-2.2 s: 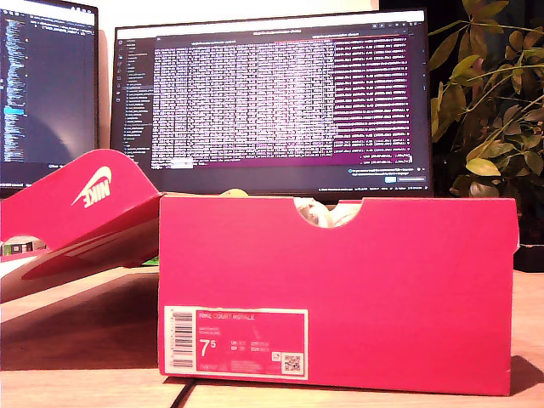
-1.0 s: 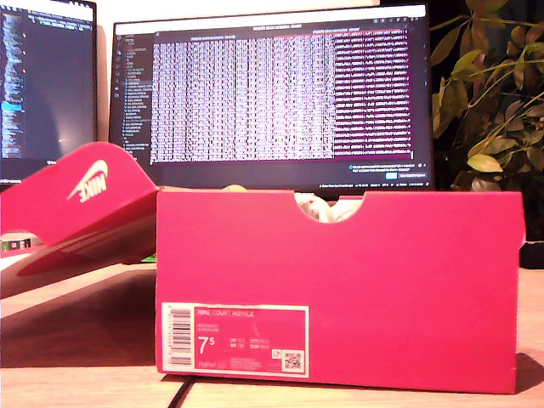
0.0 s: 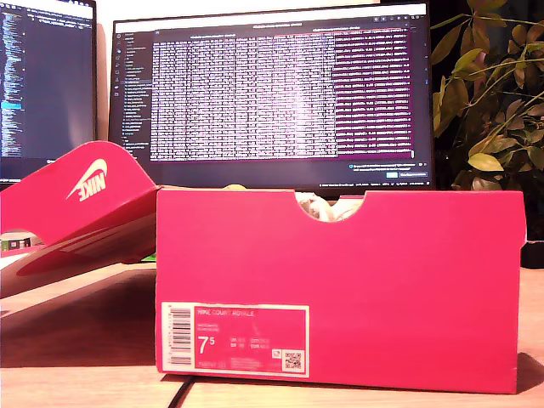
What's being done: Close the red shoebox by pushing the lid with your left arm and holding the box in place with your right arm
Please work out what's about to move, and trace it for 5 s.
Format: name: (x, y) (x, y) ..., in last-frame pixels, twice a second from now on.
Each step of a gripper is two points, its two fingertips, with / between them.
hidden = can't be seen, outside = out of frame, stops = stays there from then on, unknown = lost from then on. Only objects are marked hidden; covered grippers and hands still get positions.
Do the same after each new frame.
red Nike shoebox: (293, 275) (293, 275) (293, 275) (298, 271) (300, 262) (302, 255) (306, 250) (310, 245) (330, 273) (335, 280) (335, 281)
right gripper: outside outside (466, 268)/(472, 261) (435, 277)/(441, 270) (430, 276)/(436, 269) (436, 275)/(442, 268) (445, 273)/(451, 266) (453, 271)/(459, 264) (488, 210)/(494, 204) (475, 192)/(482, 187) (449, 188)/(456, 184)

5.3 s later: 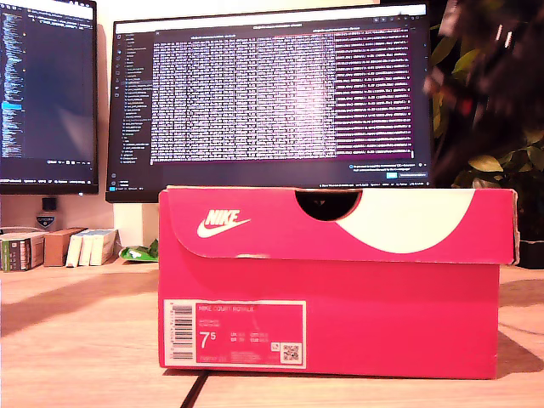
left gripper: outside outside (21, 63)/(26, 58) (24, 81)/(29, 75) (31, 92)/(37, 86) (71, 107)/(75, 101) (26, 93)/(31, 87) outside outside outside outside
right gripper: (434, 186)/(440, 182) (458, 100)/(464, 95) (473, 48)/(479, 43) outside outside outside outside outside outside outside outside

